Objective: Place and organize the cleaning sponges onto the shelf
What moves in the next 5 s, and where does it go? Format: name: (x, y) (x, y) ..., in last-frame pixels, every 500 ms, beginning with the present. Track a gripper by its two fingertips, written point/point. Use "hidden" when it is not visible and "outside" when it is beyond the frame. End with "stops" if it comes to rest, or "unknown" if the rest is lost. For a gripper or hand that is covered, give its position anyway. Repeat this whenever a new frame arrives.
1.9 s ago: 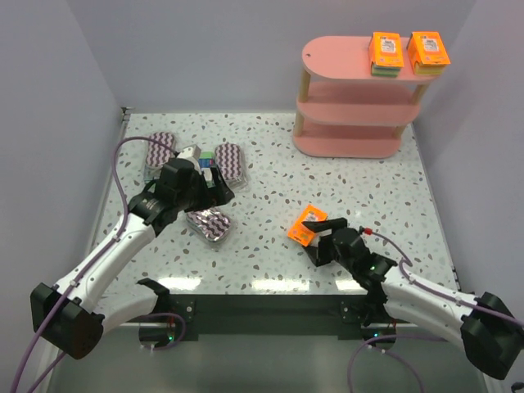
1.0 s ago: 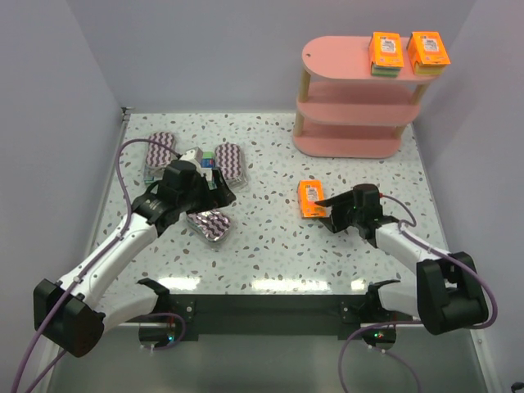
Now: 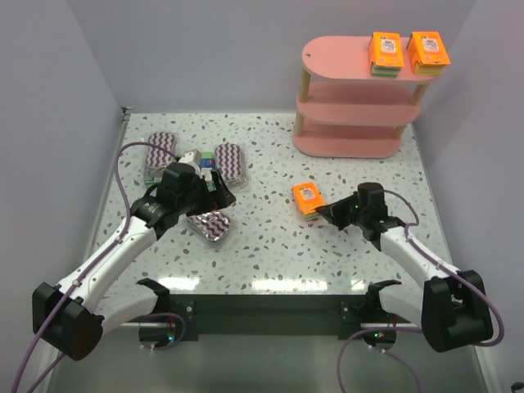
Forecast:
orange sponge pack: (308, 200) (306, 138) (314, 75) (337, 59) (345, 52) (346, 48) (341, 48) stops
purple zigzag sponge pack: (210, 224) (210, 224) (210, 224) (210, 224) (210, 224) (210, 224) (210, 224) (210, 224) (210, 224) (217, 220) (238, 218)
robot's left gripper: (209, 204)/(234, 198) (208, 204)/(233, 197) (206, 202)/(231, 195) (204, 201)/(229, 195) (203, 202)/(228, 195) (202, 203)/(227, 196) (203, 206)/(228, 198) (203, 206)/(228, 197) (188, 206)/(212, 195) (195, 224)/(212, 212) (222, 230)/(236, 220)
robot's right gripper: (317, 209)/(317, 209) (315, 144)/(315, 144) (326, 65)/(326, 65) (343, 66)/(343, 66) (347, 69)/(347, 70) (355, 61)/(355, 61) (347, 61)/(347, 61) (353, 49)/(349, 69) (342, 102)/(347, 123) (297, 218)/(315, 230) (280, 223)/(298, 234)

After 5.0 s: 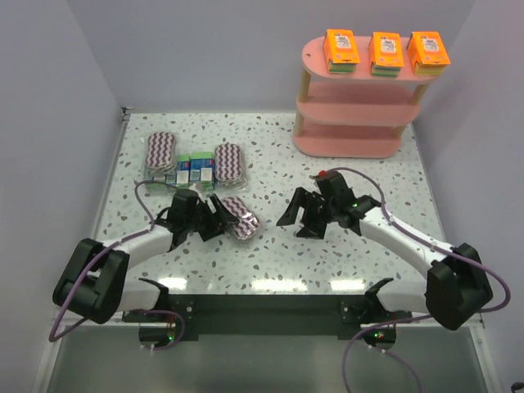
purple zigzag sponge pack: (240, 218) (252, 214) (261, 208) (306, 173) (336, 127) (337, 104) (329, 95) (324, 96) stops
robot's left gripper: (224, 230)/(238, 220) (236, 224)/(250, 213) (235, 221)/(250, 211) (219, 194)/(237, 184) (212, 197)/(230, 186) (205, 198)/(223, 187) (204, 198)/(222, 187) (202, 198)/(220, 186) (199, 198)/(219, 185) (162, 176)/(182, 158) (136, 173)/(149, 153)
robot's right gripper: (278, 223)/(297, 234) (263, 224)/(279, 236) (269, 227)/(269, 227) (323, 185)/(323, 186) (349, 144)/(349, 145) (349, 114)/(350, 115) (336, 108)/(336, 108) (332, 104)/(333, 111) (338, 104)/(341, 127) (338, 142)/(346, 162) (325, 194)/(336, 212)

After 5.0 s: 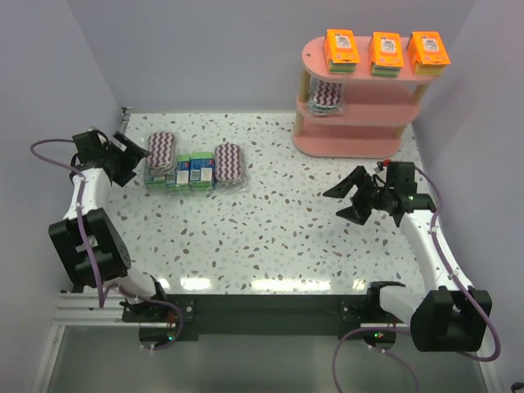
purple zigzag sponge pack: (161, 152) (166, 146) (188, 153) (240, 174) (262, 218) (291, 220) (302, 218) (301, 219) (297, 219) (300, 212) (315, 191)
robot's left gripper: (136, 173)/(149, 153) (150, 161)/(154, 156) (174, 158)/(174, 158) (233, 200)/(233, 200) (246, 231)/(246, 231) (284, 232)/(284, 232) (293, 234)/(293, 234) (297, 240)/(297, 240) (297, 243)/(297, 243) (297, 248)/(301, 243) (278, 230)/(293, 218)
robot's right gripper: (325, 194)/(336, 212) (324, 195)/(335, 213) (324, 196)/(335, 214) (322, 196)/(333, 213) (306, 210)/(318, 225) (303, 231)/(314, 248) (303, 236)/(312, 251) (306, 235)/(312, 246) (306, 235)/(313, 245) (309, 234)/(309, 234) (317, 215)/(317, 216)

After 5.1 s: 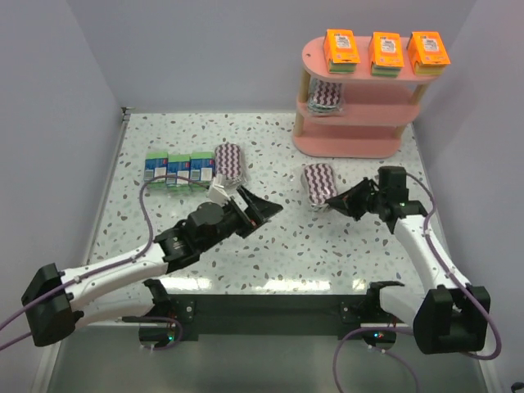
purple zigzag sponge pack: (319, 185) (354, 148) (388, 111) (381, 101) (370, 99) (363, 99) stops
purple zigzag sponge pack: (230, 165) (230, 165) (230, 165) (230, 165) (230, 165) (230, 165) (230, 165) (231, 166) (245, 176) (274, 202) (279, 205)
robot's left gripper: (266, 219)/(281, 206) (237, 211)/(255, 199) (226, 206)/(246, 195) (225, 205)/(245, 194) (224, 207)/(244, 196) (214, 190)/(237, 179) (210, 171)/(232, 161) (225, 156)/(241, 152) (234, 173)/(247, 170) (272, 205)/(280, 200) (279, 210)/(286, 204)
robot's right gripper: (328, 202)/(328, 202) (372, 158)/(372, 159) (388, 128)/(388, 128) (380, 108)/(380, 108) (366, 105)/(366, 106) (362, 104)/(363, 118) (373, 104)/(376, 130) (348, 171)/(357, 194) (332, 198)/(345, 218) (305, 212)/(321, 228) (291, 218)/(302, 228)

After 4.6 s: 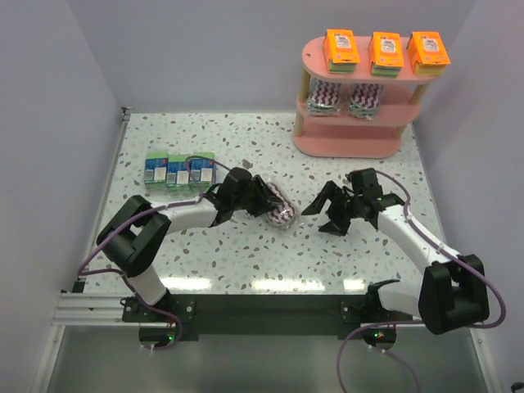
purple zigzag sponge pack: (278, 205) (279, 205) (280, 204) (334, 178) (392, 149) (402, 118) (403, 103) stops
robot's left gripper: (274, 207)/(282, 201) (279, 210)/(286, 204) (279, 210)/(287, 203) (233, 165)/(247, 152) (227, 181)/(242, 170) (228, 185)/(242, 175) (230, 187)/(244, 177) (231, 190)/(245, 179) (230, 192)/(244, 182) (227, 193)/(243, 181) (195, 164)/(213, 151)
robot's right gripper: (303, 213)/(319, 229) (289, 219)/(300, 229) (291, 220)/(292, 220) (339, 202)/(339, 203) (396, 168)/(396, 169) (402, 128)/(401, 128) (403, 114)/(403, 115) (404, 113)/(404, 114) (403, 111)/(403, 111) (408, 102)/(405, 122) (370, 135)/(375, 154)

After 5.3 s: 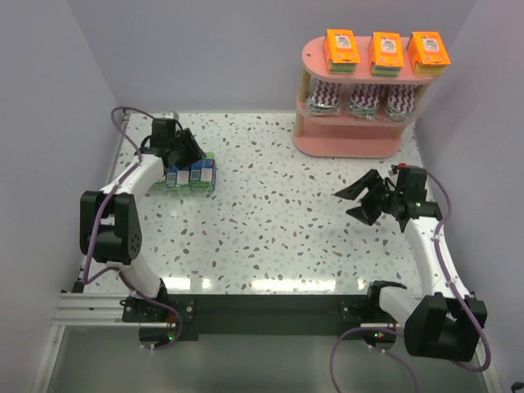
blue and green sponge pack: (202, 171) (208, 175) (249, 203) (252, 208) (255, 210) (271, 203) (331, 169) (379, 146) (382, 143) (385, 140) (386, 139)
robot's left gripper: (195, 161)/(205, 156) (201, 176)/(205, 174) (255, 204)/(257, 202) (262, 210)/(265, 207) (229, 200)/(233, 196) (216, 202)/(220, 197) (217, 198)/(221, 193) (202, 192)/(209, 185) (185, 187)/(204, 171) (161, 180)/(181, 163) (146, 178)/(159, 165)
robot's right gripper: (336, 194)/(347, 210) (329, 216)/(341, 231) (300, 212)/(314, 226) (270, 197)/(285, 206) (262, 206)/(269, 208) (293, 205)/(294, 206) (363, 166)/(364, 167) (386, 153)/(386, 153) (388, 150)/(388, 150) (391, 139)/(391, 148) (387, 139)/(388, 161)

